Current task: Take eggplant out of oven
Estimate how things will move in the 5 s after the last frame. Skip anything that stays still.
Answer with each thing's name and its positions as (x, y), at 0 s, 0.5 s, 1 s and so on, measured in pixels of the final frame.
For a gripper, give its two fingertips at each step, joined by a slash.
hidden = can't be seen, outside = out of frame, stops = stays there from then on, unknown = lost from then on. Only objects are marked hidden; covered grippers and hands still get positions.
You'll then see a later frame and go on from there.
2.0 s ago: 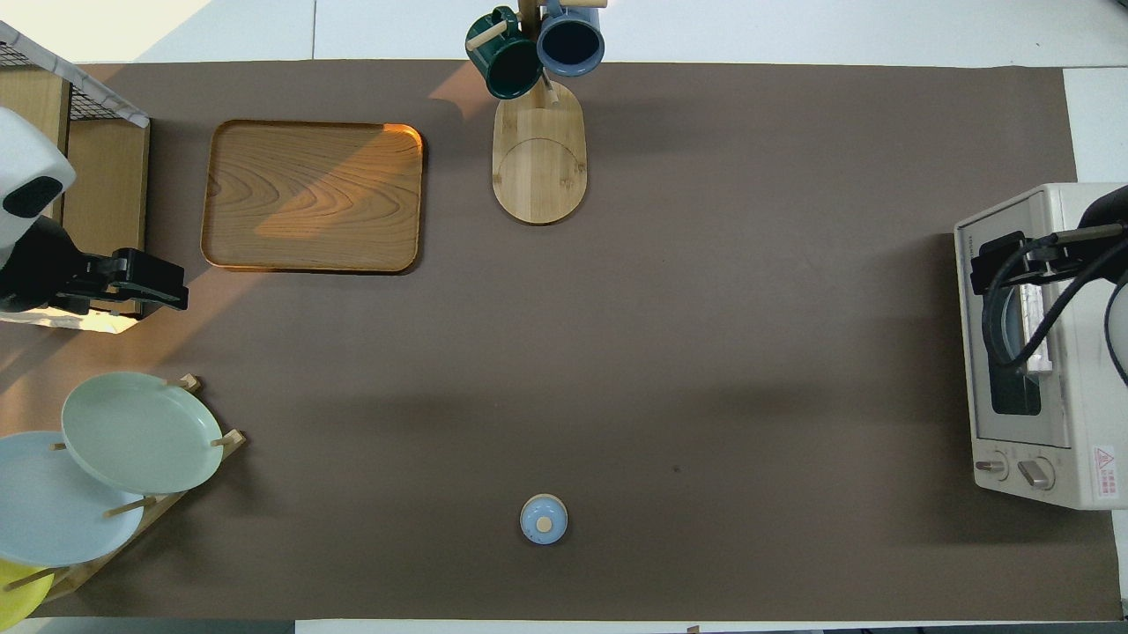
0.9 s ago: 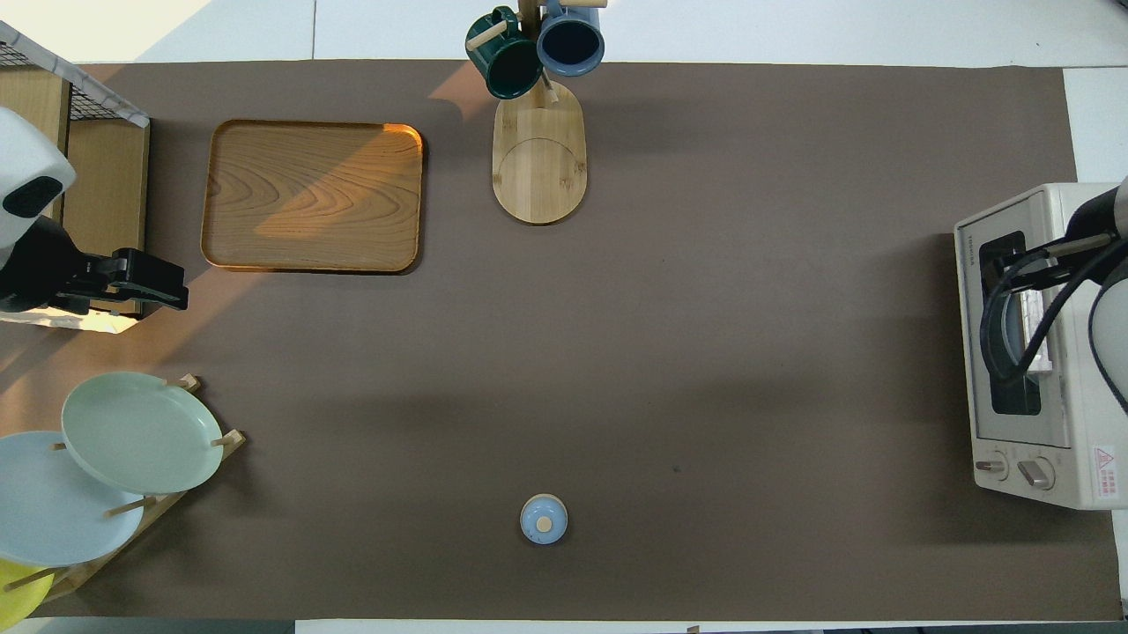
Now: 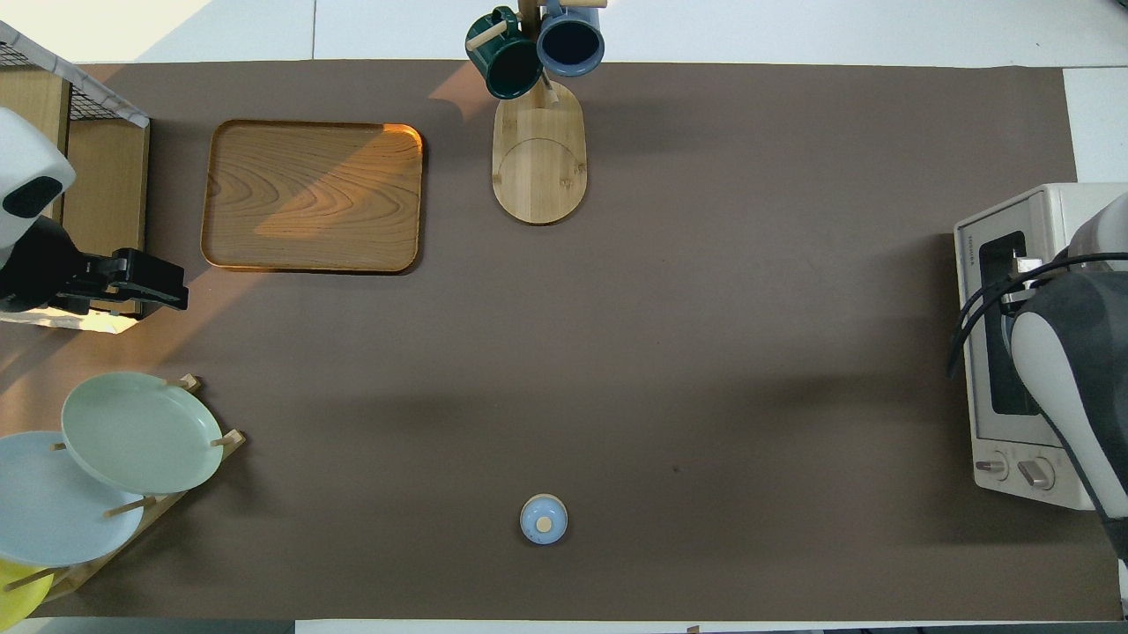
toaster oven door: (1013, 322) (1009, 323) (945, 327) (920, 329) stops
light blue plate: hidden hidden hidden hidden hidden hidden hidden (984, 313) hidden (654, 319) (551, 321)
dark purple eggplant: hidden hidden hidden hidden hidden hidden hidden hidden hidden (672, 313) (571, 318)
robot's right gripper: (1037, 316)/(1036, 316) (1038, 325)/(1037, 325) (904, 318)/(903, 318) (859, 320)/(858, 320) (845, 330)/(844, 330) (925, 323)/(877, 323) (937, 329)/(895, 332) (922, 334)/(919, 335) (774, 334)/(772, 335) (565, 329)/(564, 330) (492, 333)/(490, 333)

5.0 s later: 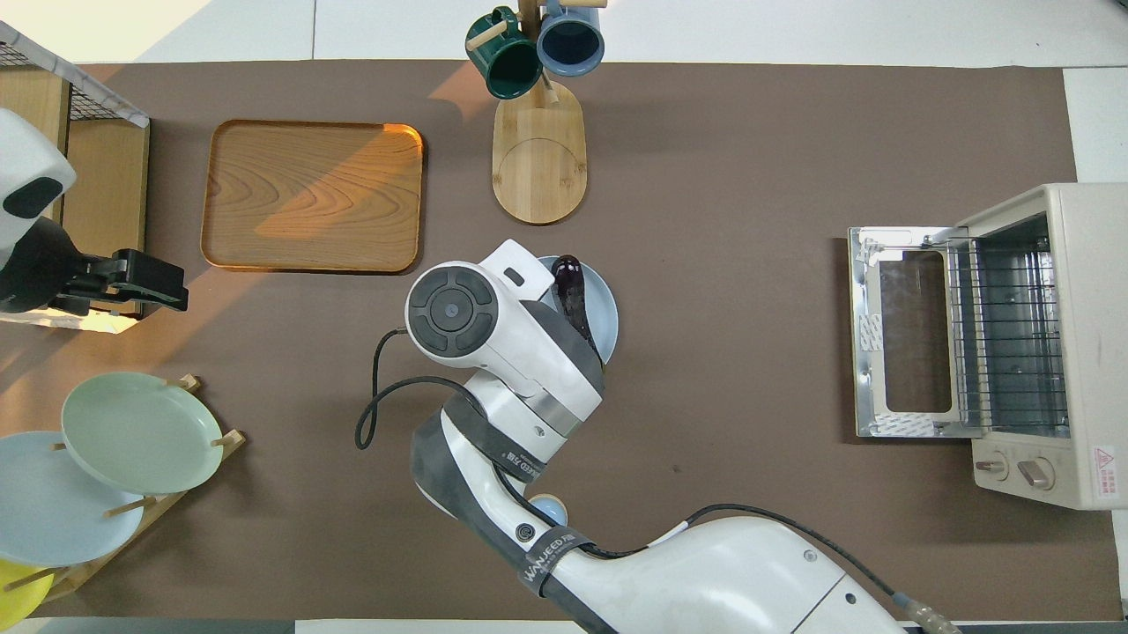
toaster oven door: (913, 331) (913, 331) (913, 331) (913, 331) (913, 331) (948, 329) (1013, 322) stops
dark purple eggplant: (575, 317) (538, 331) (538, 331) (538, 331) (538, 331) (538, 331) (537, 331) (533, 329) (477, 264) (313, 196) (290, 180)
robot's left gripper: (182, 300)/(89, 305) (182, 300)/(89, 305) (190, 300)/(98, 304) (300, 289)/(217, 295) (501, 297)/(431, 302) (578, 335)/(515, 336) (577, 340)/(520, 341) (557, 339)/(539, 339) (484, 261)/(465, 263) (319, 213)/(301, 214) (307, 192)/(290, 193)
robot's right gripper: (495, 332)/(493, 332) (510, 331)/(478, 332) (674, 281)/(673, 282) (813, 319)/(812, 319) (847, 333)/(847, 333) (879, 326)/(879, 326) (1030, 317)/(1030, 317) (1051, 310)/(1016, 315) (1068, 272)/(977, 284) (1060, 280)/(968, 293) (1068, 284)/(975, 297)

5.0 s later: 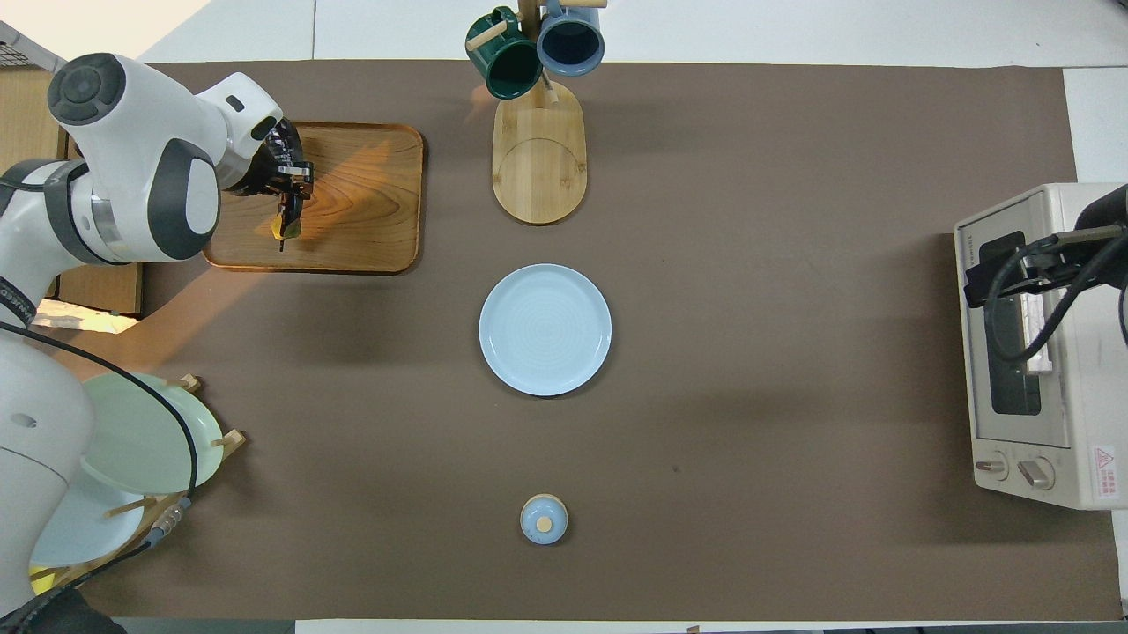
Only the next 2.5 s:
robot's left gripper: (306, 192)/(289, 193) (315, 194)/(296, 195) (302, 172)/(239, 172) (224, 188)/(146, 195) (172, 265)/(79, 272) (192, 308)/(103, 316)
robot's right gripper: (1068, 284)/(974, 297) (1070, 283)/(976, 295) (1076, 280)/(982, 292) (1088, 280)/(994, 289) stops

